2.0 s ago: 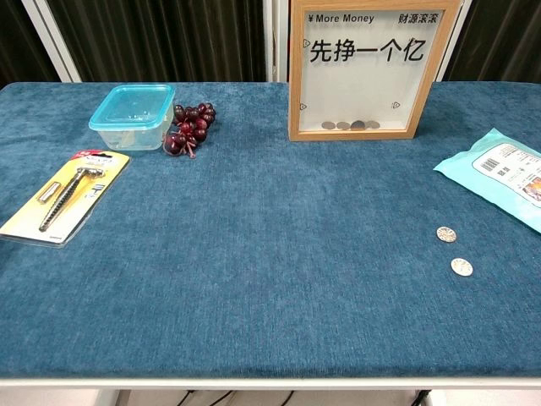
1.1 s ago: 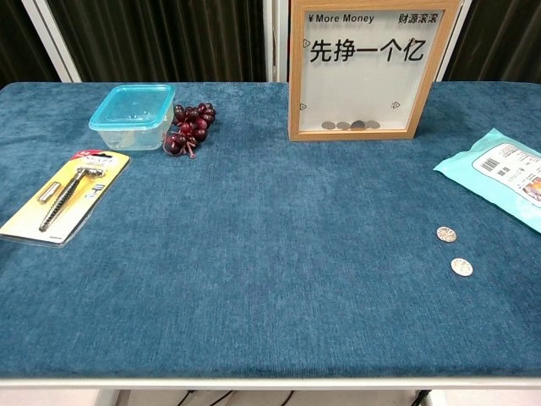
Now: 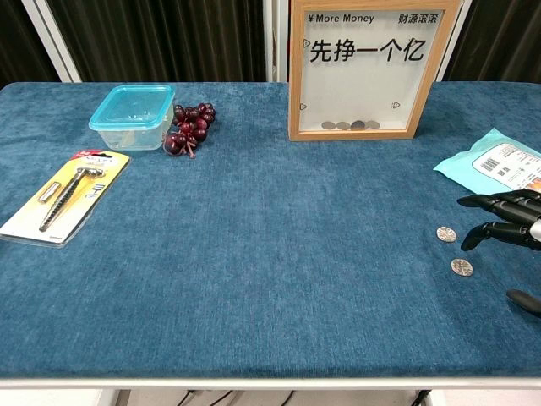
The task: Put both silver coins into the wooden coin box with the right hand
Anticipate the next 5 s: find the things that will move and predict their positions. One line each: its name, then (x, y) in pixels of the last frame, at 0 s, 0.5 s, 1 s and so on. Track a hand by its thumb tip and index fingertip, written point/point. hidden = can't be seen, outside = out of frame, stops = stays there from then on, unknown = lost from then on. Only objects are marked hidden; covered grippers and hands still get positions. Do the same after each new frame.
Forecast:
silver coin: (462, 267) (462, 267) (462, 267) (462, 267) (462, 267) (465, 265) (475, 274) (476, 274) (475, 278) (473, 282) (468, 285)
right robot hand: (508, 293)/(463, 248) (497, 297)/(457, 254) (494, 295)/(457, 257) (490, 293)/(454, 259) (488, 291)/(452, 260) (486, 290)/(457, 265) (479, 279)/(468, 270) (475, 275)/(469, 272) (476, 279)/(461, 264) (474, 282)/(433, 234) (469, 285)/(448, 268)

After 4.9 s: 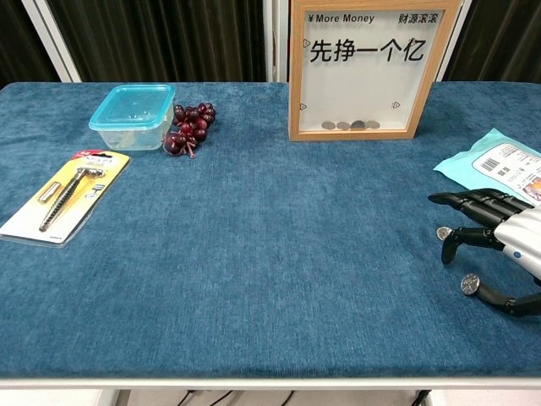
silver coin: (470, 284) (459, 289) (478, 265) hidden hidden hidden hidden hidden (351, 124) stops
right robot hand: (471, 284)/(445, 262) (460, 288)/(456, 290) (478, 265)/(473, 266) outside outside outside outside outside outside outside (499, 65)/(507, 4)

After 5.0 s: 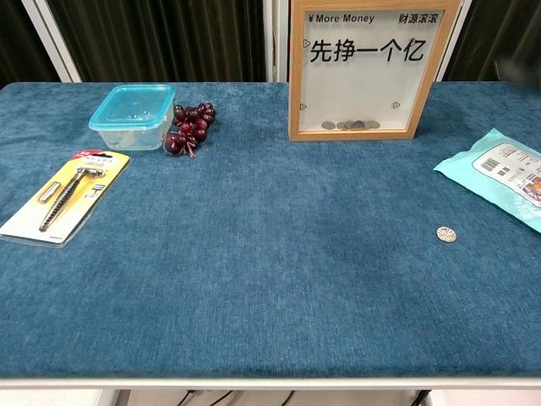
silver coin: (446, 234) (446, 234) (446, 234) (446, 234) (447, 235) (448, 233) (450, 233) (453, 237) (456, 244) (455, 250) (449, 254)
right robot hand: (499, 65)/(507, 4) (506, 236)/(467, 178) (489, 260)/(450, 206) (474, 258)/(437, 221) (473, 256)/(442, 227) (472, 253)/(442, 231) (467, 249)/(445, 235) (457, 242)/(450, 240) (456, 244)/(453, 243) (456, 249)/(451, 246) (451, 253)/(445, 249)

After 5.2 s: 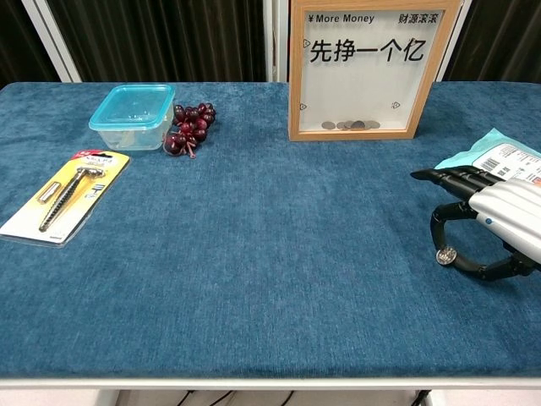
silver coin: (446, 255) (445, 255) (489, 107) hidden hidden hidden hidden hidden hidden hidden (340, 124)
right robot hand: (449, 255)/(442, 250) (446, 255)/(445, 250) (490, 107)/(487, 101) outside outside outside outside outside outside outside outside

